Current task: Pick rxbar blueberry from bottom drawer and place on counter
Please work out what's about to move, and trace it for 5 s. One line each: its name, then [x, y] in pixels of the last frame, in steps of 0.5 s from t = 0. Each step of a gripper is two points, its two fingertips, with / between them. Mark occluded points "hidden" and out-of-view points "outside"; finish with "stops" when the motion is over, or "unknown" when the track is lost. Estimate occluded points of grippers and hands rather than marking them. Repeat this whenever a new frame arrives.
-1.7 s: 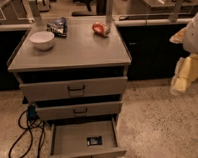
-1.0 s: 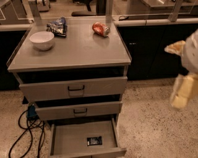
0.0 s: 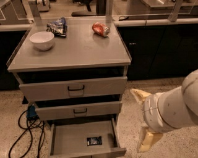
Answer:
robot gripper: [131, 90]/[140, 151] [132, 99]/[136, 151] [130, 99]/[130, 141] [130, 97]/[130, 139] [122, 99]/[123, 138] [109, 104]/[112, 138] [104, 107]/[109, 140] [103, 109]/[108, 142] [99, 113]/[102, 144] [94, 117]/[97, 145] [93, 118]/[97, 146]

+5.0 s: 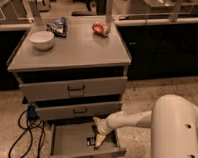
robot gripper: [93, 118]/[97, 146] [93, 120]/[96, 147] [92, 122]/[95, 148] [91, 124]/[94, 149] [90, 125]/[93, 150] [88, 124]/[92, 149] [88, 124]/[92, 149] [90, 127]/[92, 151] [91, 129]/[92, 152] stops

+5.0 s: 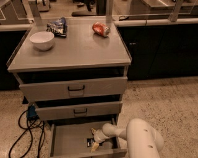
dark blue RXBAR snack bar: [95, 142] [95, 142] [95, 142] [95, 141] [95, 141] [94, 134] [95, 130] [97, 128] hidden hidden hidden
robot gripper: [92, 129]/[92, 151] [91, 130]/[91, 151] [90, 131]/[91, 150] [90, 133]/[90, 147] [89, 135]/[90, 145] [88, 127]/[89, 137] [88, 124]/[90, 134] [90, 123]/[91, 133] [90, 122]/[92, 132] [88, 122]/[90, 131] [88, 122]/[89, 132]

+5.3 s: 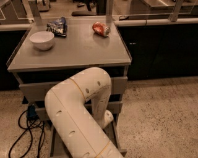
robot gripper: [88, 123]/[90, 133] [92, 124]/[93, 135] [95, 126]/[97, 137] [98, 127]/[100, 138] [101, 129]/[103, 140] [104, 130]/[107, 142] [114, 124]/[116, 136] [124, 120]/[126, 132] [127, 119]/[130, 131] [129, 109]/[132, 121] [130, 99]/[133, 110]

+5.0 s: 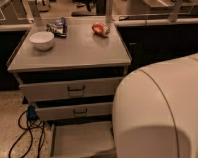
dark blue RXBAR snack bar: hidden hidden hidden [139, 81] [136, 77] [134, 72] [130, 68] [130, 67] [131, 64] [132, 53] [132, 54]
robot gripper: [130, 99]/[133, 110] [130, 91]/[134, 103] [130, 84]/[134, 95] [130, 78]/[134, 89] [127, 73]/[132, 86] [124, 68]/[129, 81] [119, 64]/[126, 77] [119, 63]/[126, 76] [119, 61]/[126, 74] [118, 50]/[128, 64] [119, 52]/[128, 66]

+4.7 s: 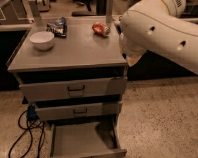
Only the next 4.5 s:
dark blue RXBAR snack bar: [134, 54] [131, 54] [120, 47] [109, 40] [109, 39] [106, 42] [105, 43] [105, 43] [103, 45] [103, 47]
robot gripper: [121, 52]/[130, 66] [118, 53]/[127, 66] [107, 46]/[116, 58] [98, 39]/[106, 50] [97, 38]/[105, 48] [96, 42]/[104, 52] [95, 43]/[103, 53] [94, 43]/[102, 52] [91, 37]/[102, 52] [88, 32]/[103, 53]

